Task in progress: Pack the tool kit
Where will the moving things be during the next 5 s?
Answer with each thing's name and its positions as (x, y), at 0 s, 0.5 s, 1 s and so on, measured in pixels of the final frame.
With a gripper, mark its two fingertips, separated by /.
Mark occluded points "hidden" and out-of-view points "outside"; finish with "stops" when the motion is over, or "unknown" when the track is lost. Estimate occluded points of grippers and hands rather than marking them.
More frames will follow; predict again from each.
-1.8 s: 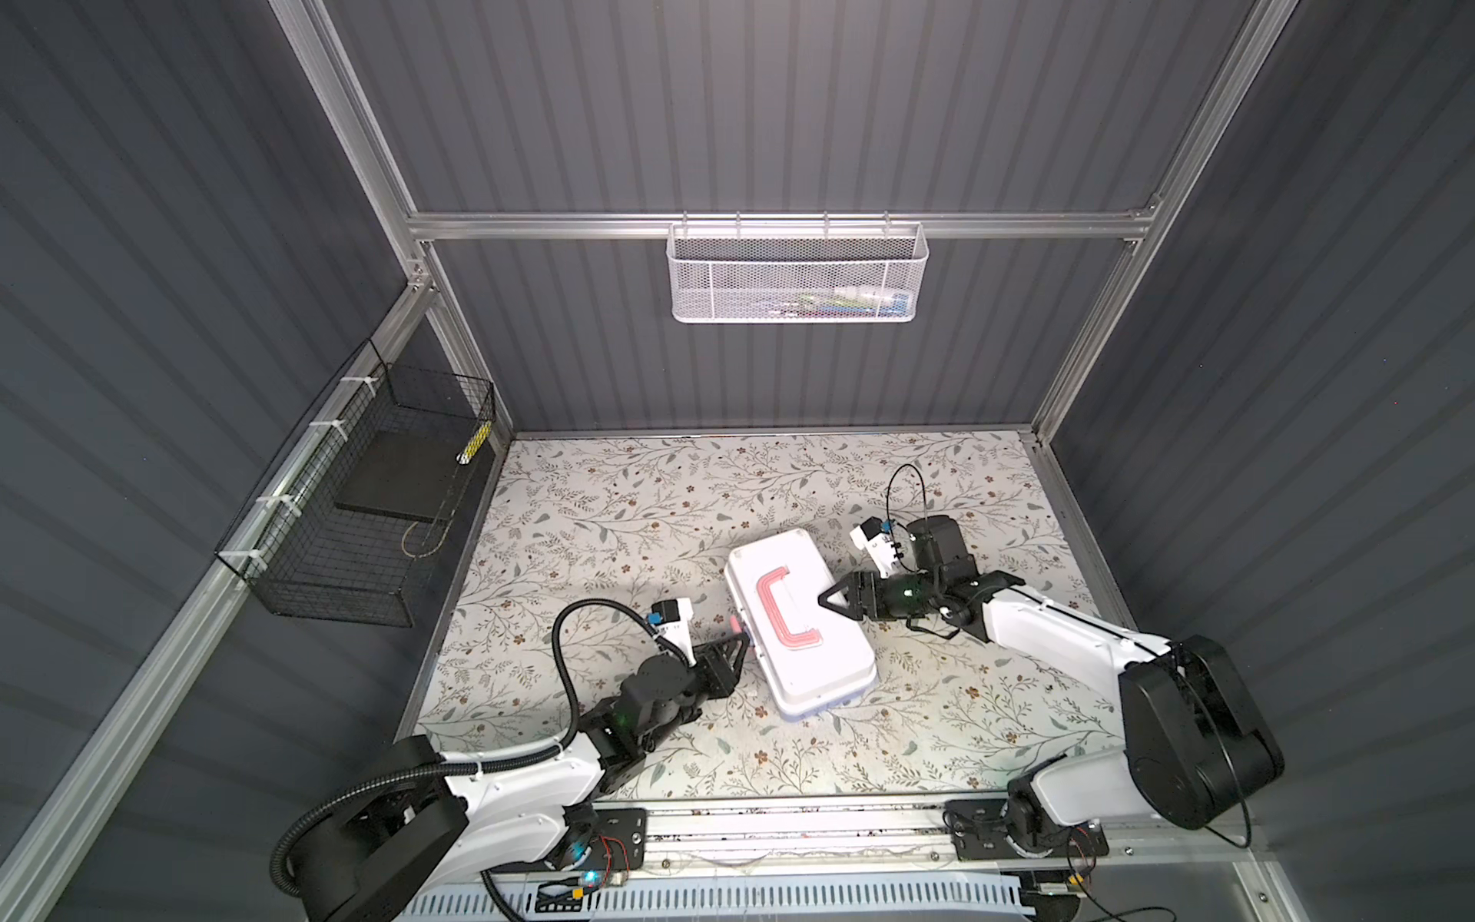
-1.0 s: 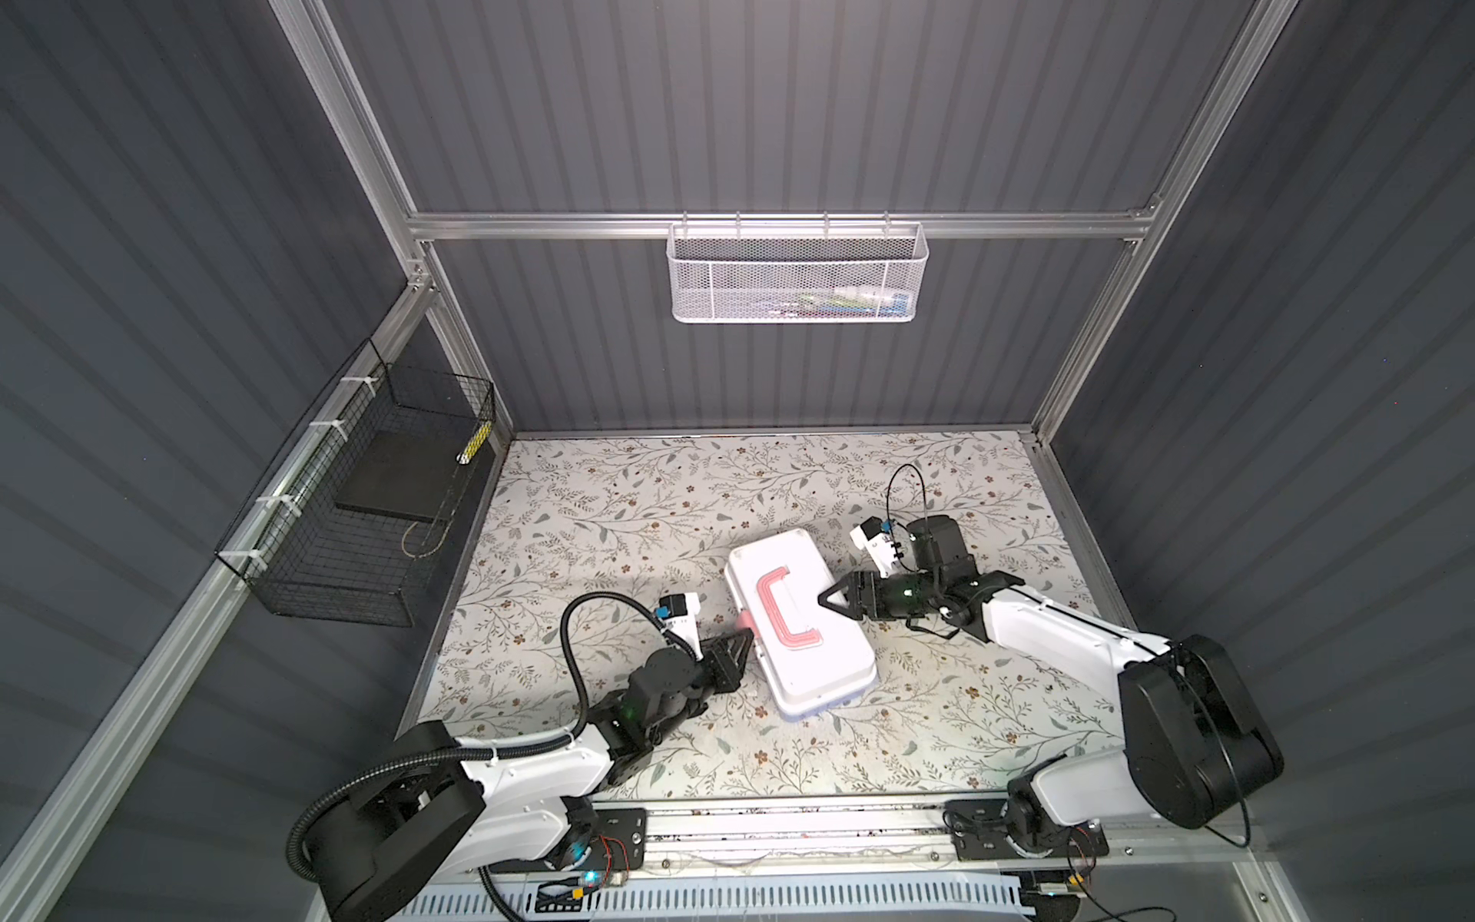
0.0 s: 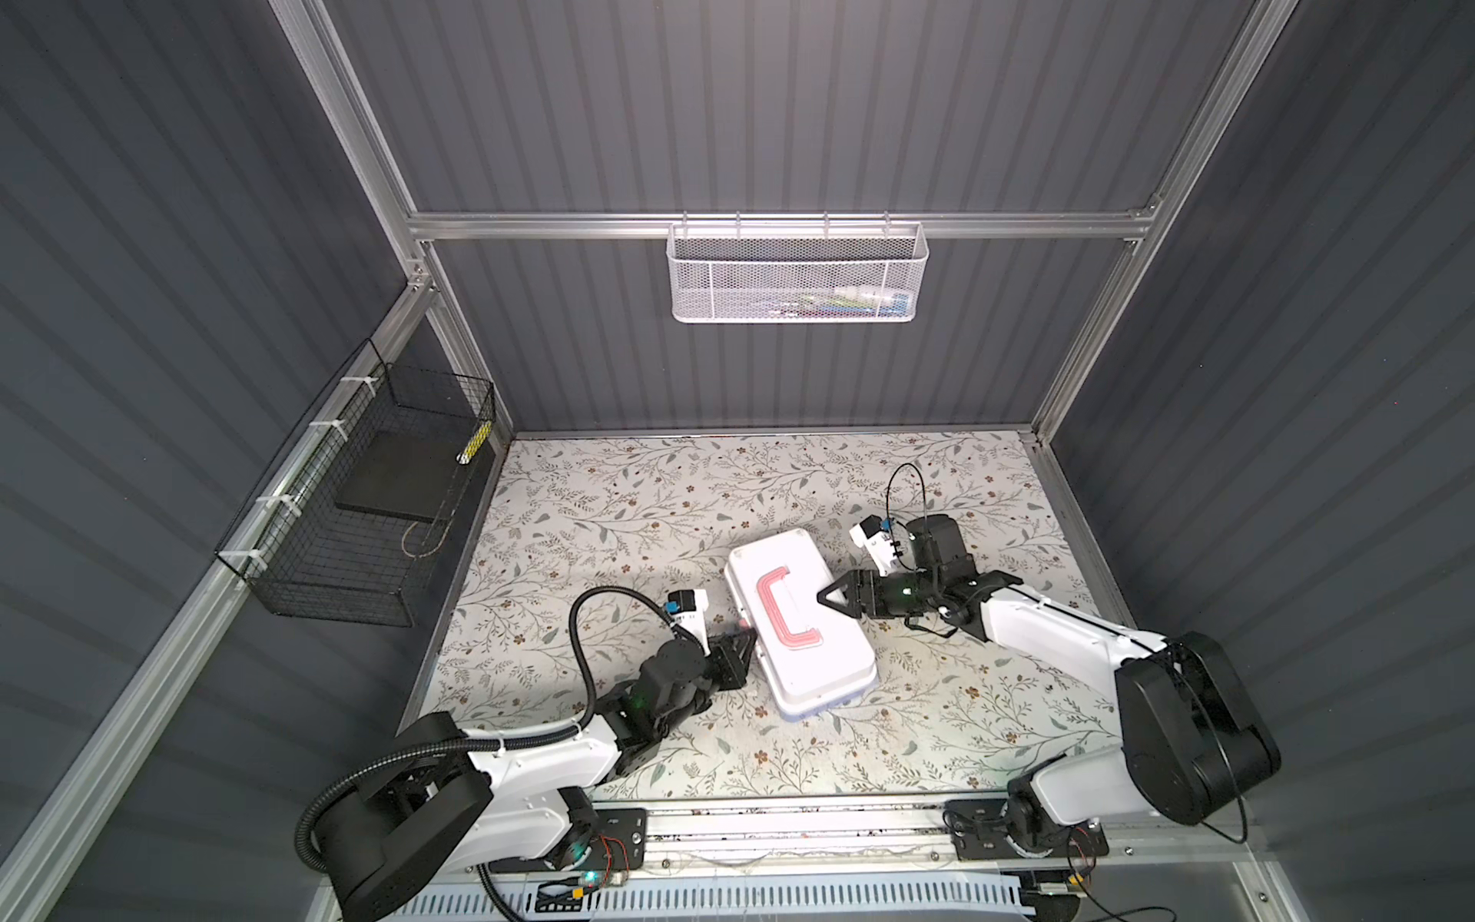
robot's left gripper: (747, 635)/(756, 634) (729, 634)/(748, 630) (739, 640)/(754, 638) (716, 670)/(725, 668) (686, 657)/(738, 651) (681, 673)/(738, 689) (694, 652)/(748, 672) (669, 641)/(728, 651) (705, 658)/(759, 680) (693, 636)/(747, 654) (674, 627)/(733, 638)

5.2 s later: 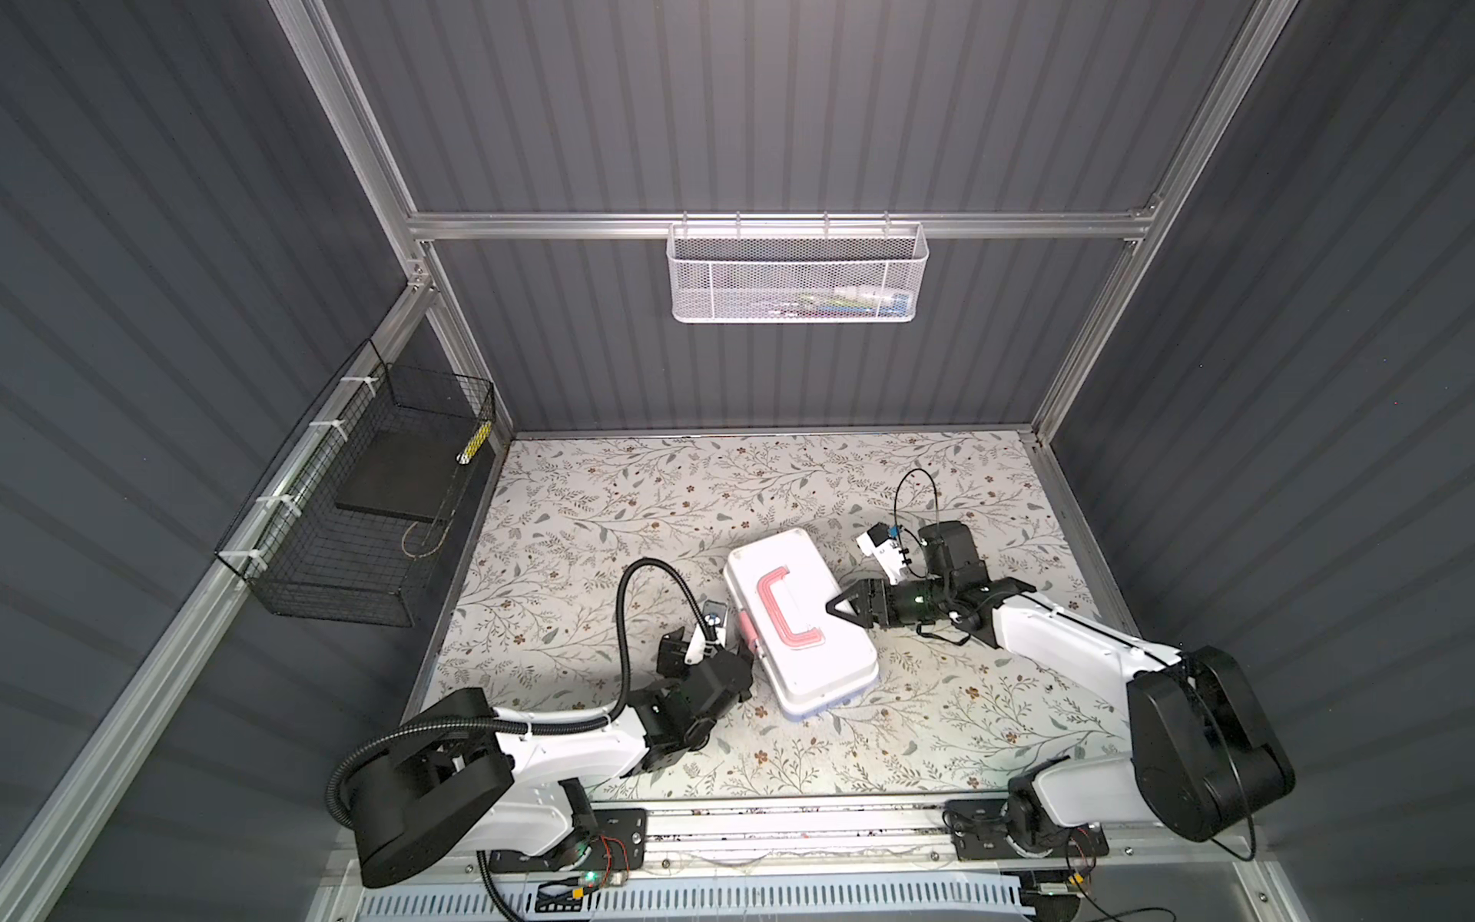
robot's left gripper: (686, 630)/(740, 642) (700, 630)/(740, 627) (717, 651)/(745, 641) (721, 643)/(742, 635) (735, 637)/(752, 631) (736, 636)/(749, 632) (738, 638)/(745, 636) (740, 637)/(745, 635) (745, 636)/(748, 635) (750, 636)/(752, 636) (722, 631)/(727, 629)

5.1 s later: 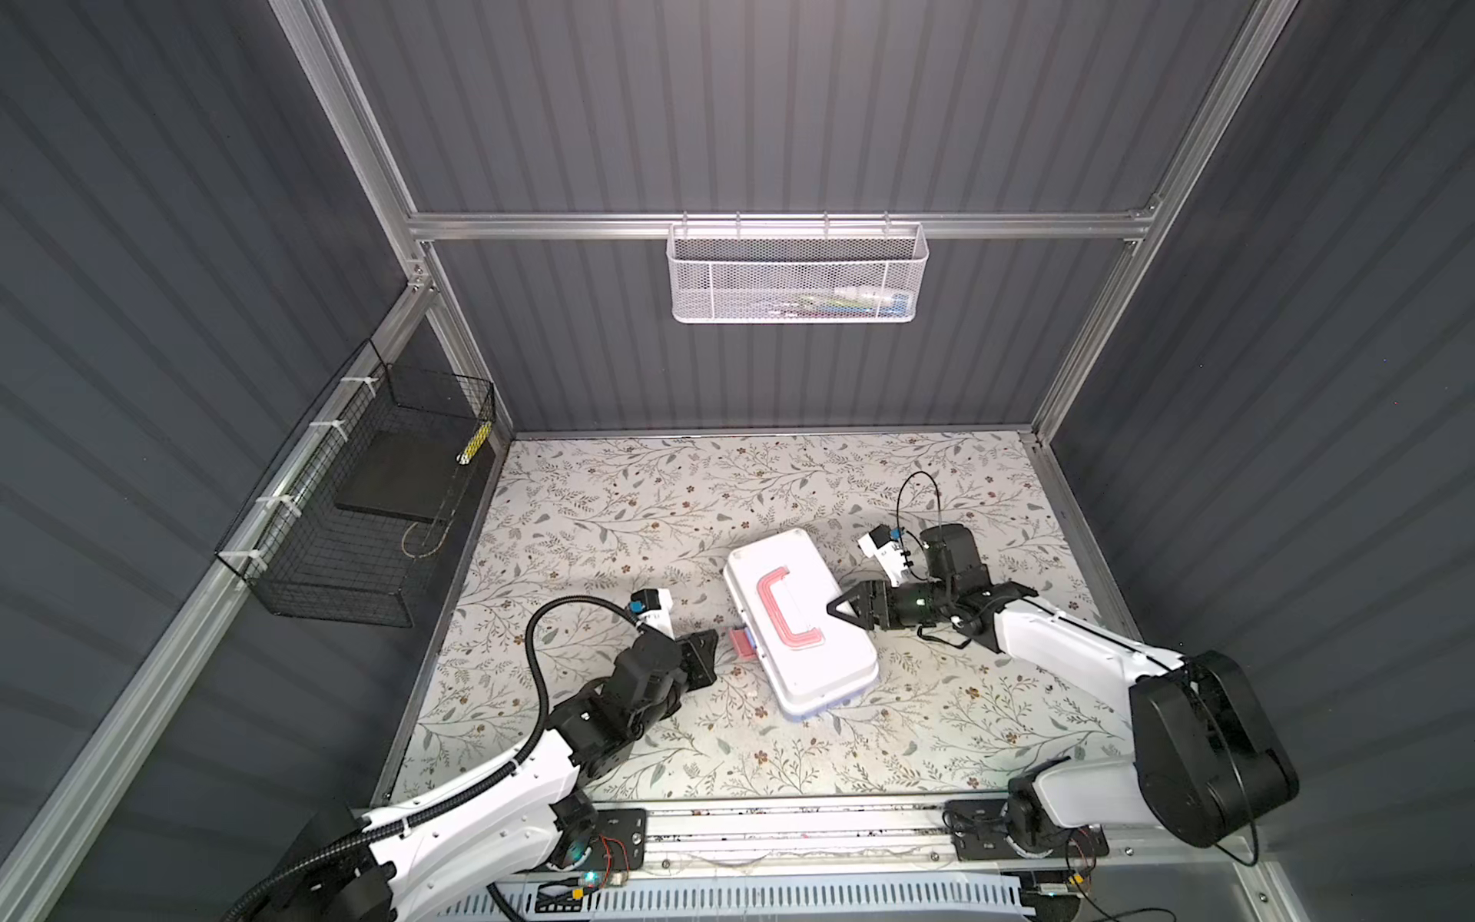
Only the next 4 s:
robot's left gripper: (709, 635)/(714, 633) (733, 635)/(735, 635) (740, 629)/(741, 629) (740, 633)/(741, 633) (731, 639)/(732, 639) (752, 637)/(753, 636) (581, 565)/(639, 550) (573, 580)/(627, 576) (572, 563)/(627, 559)
robot's right gripper: (828, 610)/(846, 610) (828, 610)/(846, 610) (828, 609)/(846, 610) (827, 609)/(845, 609) (827, 608)/(845, 609) (828, 605)/(846, 606) (939, 548)/(976, 558) (970, 562)/(1027, 576) (961, 543)/(1017, 550)

